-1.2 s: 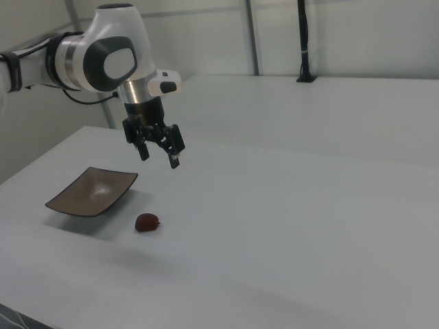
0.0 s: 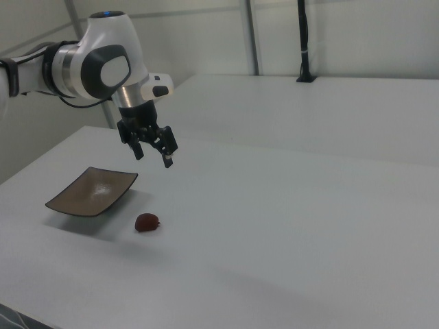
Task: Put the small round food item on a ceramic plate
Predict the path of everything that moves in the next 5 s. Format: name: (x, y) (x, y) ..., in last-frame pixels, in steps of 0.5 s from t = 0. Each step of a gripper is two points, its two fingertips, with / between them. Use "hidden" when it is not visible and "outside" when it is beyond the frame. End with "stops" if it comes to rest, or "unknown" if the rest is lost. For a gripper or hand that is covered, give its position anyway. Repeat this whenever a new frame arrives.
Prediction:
small round reddish-brown food item: (147, 222) (147, 222) (147, 222) (147, 222) (147, 221) (148, 218) (145, 203) (137, 189) (122, 194) (107, 198) (101, 199)
gripper: (170, 166)/(143, 159) (155, 180)/(141, 164) (150, 199)/(150, 177) (149, 219)/(150, 197) (149, 236)/(149, 219) (150, 230)/(150, 224) (150, 213)/(148, 209) (137, 184)/(134, 181) (108, 193)/(104, 190) (105, 195)/(89, 182) (109, 192)/(87, 186)

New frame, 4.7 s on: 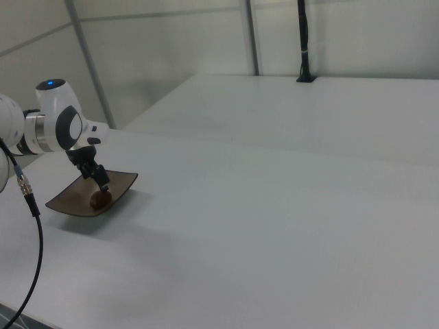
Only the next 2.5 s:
gripper: (106, 190)/(89, 178) (119, 193)/(94, 192) (143, 184)/(117, 185) (162, 171)/(135, 168) (169, 175)/(141, 167) (170, 174)/(142, 167)

